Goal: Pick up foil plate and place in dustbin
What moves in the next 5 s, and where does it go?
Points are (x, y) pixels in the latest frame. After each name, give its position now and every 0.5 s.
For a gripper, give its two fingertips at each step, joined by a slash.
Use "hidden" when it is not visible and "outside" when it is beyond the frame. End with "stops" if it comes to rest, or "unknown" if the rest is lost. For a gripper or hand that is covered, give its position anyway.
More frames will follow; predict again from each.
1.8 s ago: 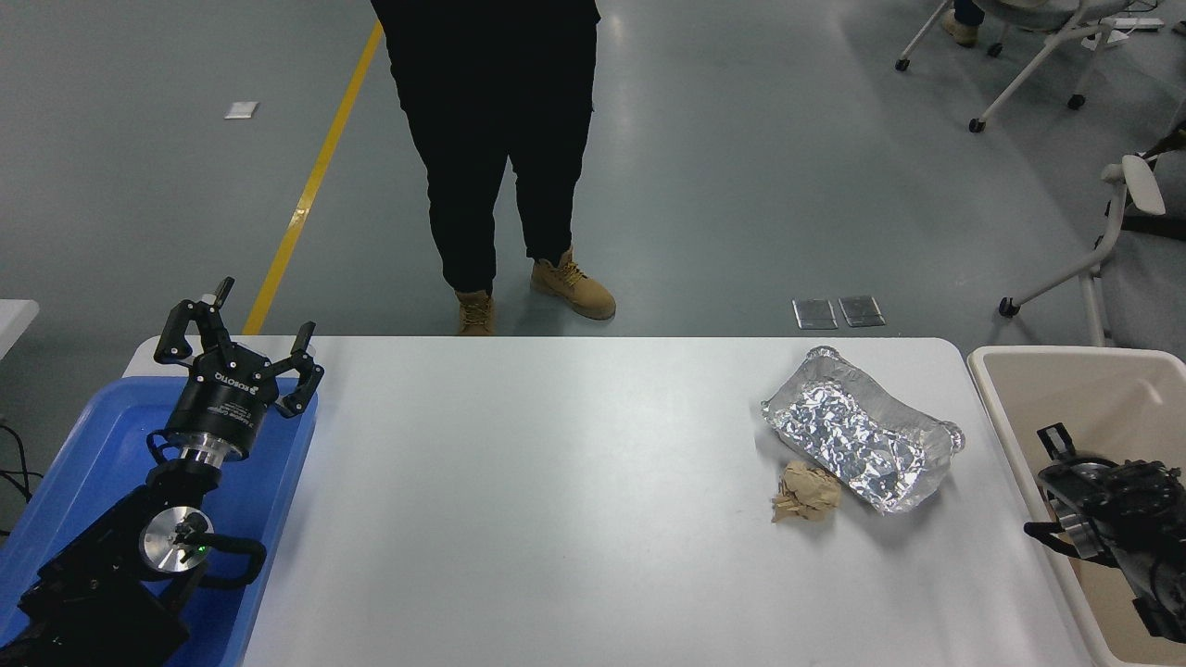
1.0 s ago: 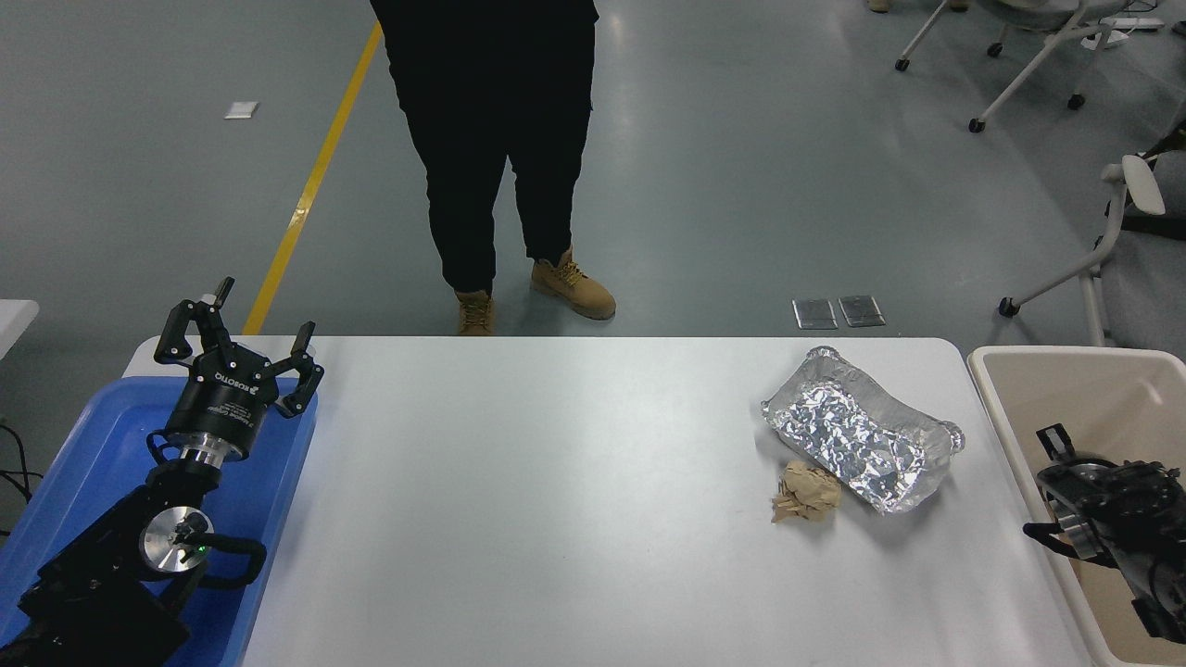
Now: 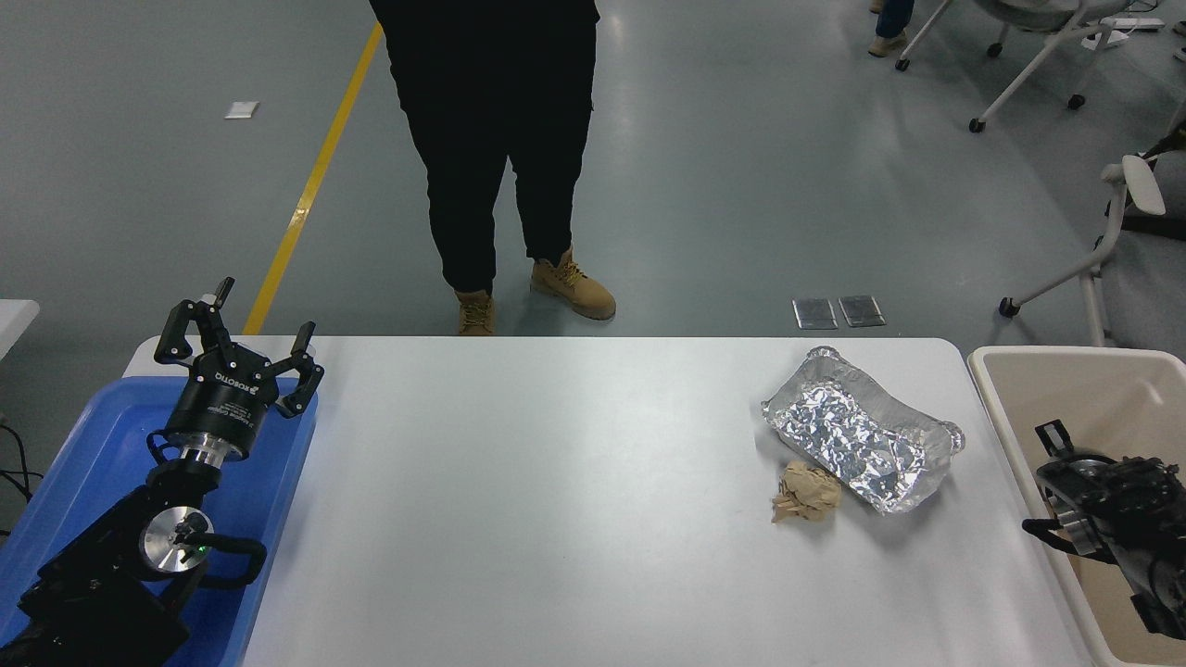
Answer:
robot's right gripper: (1073, 467)/(1073, 467) (1060, 389)/(1094, 456) (1068, 297)/(1106, 364) (1005, 274)/(1075, 325) (961, 283)/(1053, 326) (945, 265)/(1050, 304) (948, 323)/(1042, 367) (957, 400)/(1031, 448) (934, 438)/(993, 483) (923, 469)/(953, 497) (932, 485)/(932, 485)

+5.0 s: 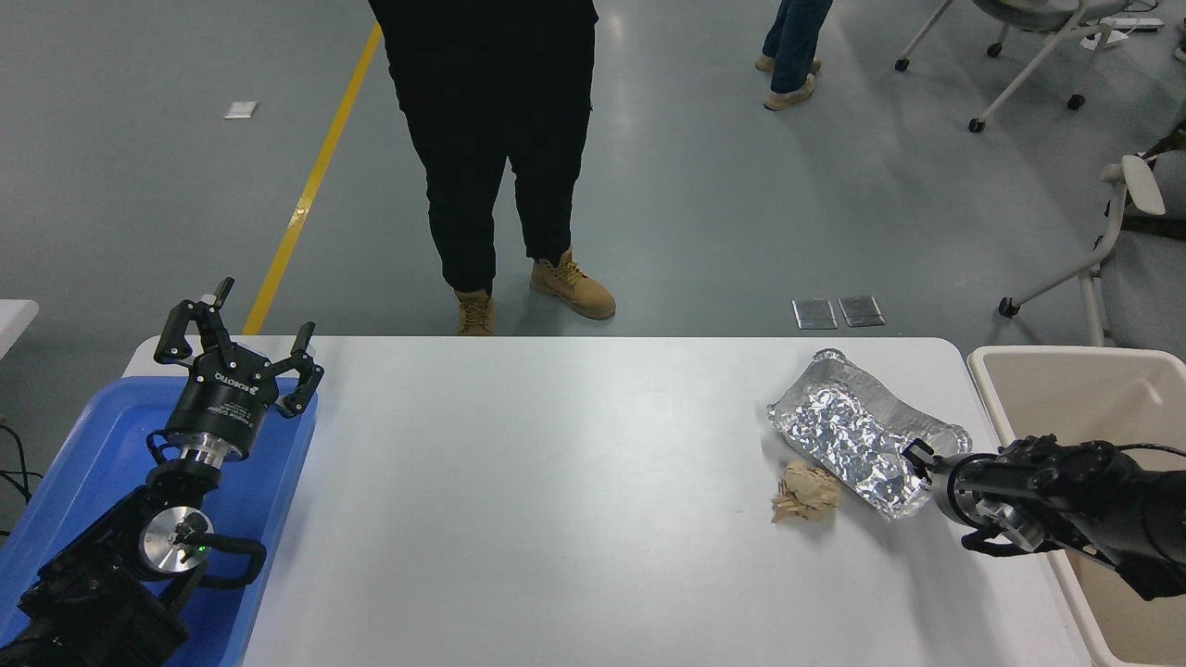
silver foil plate: (865, 434) (865, 413) (915, 315) (961, 221) (1023, 172) (1105, 204) (1151, 285) (1161, 414) (1167, 489) hidden hidden
robot's right gripper: (932, 485)/(932, 485) (929, 471)/(929, 471) (989, 382)/(989, 382) (1057, 267)/(1057, 267) (1091, 231)/(1091, 231) outside outside outside outside outside (1144, 304)/(1175, 377)

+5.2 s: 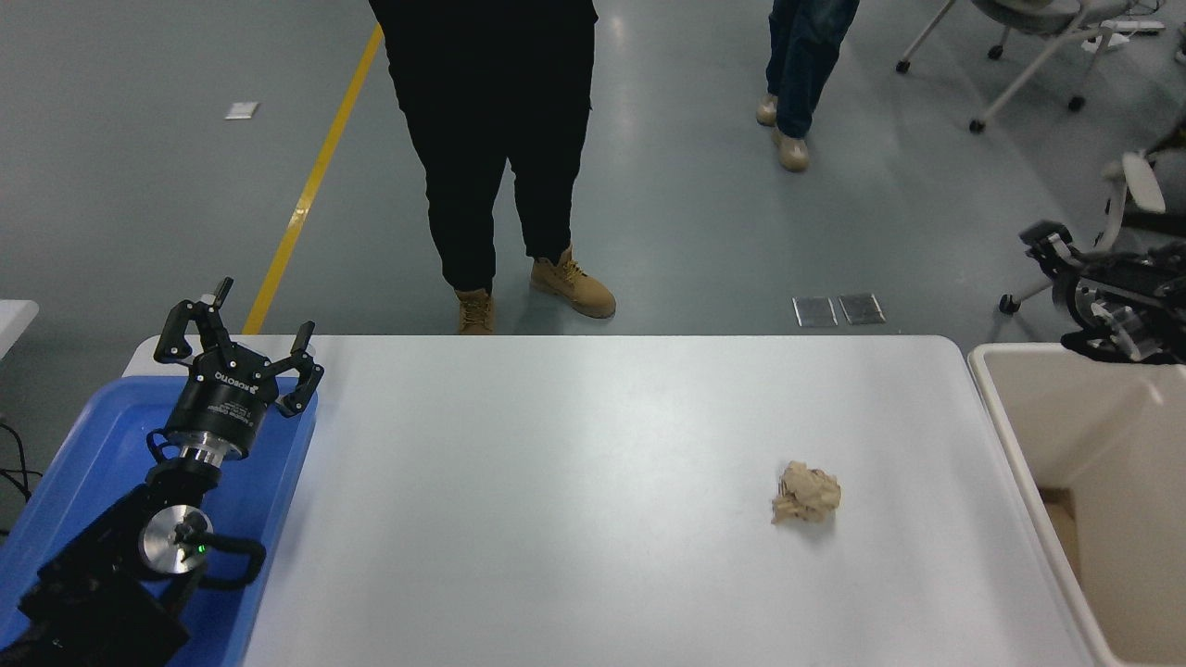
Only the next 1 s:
robot's right gripper: (1047, 255)/(1091, 320) (932, 225)/(1001, 276) (889, 307)/(979, 349)

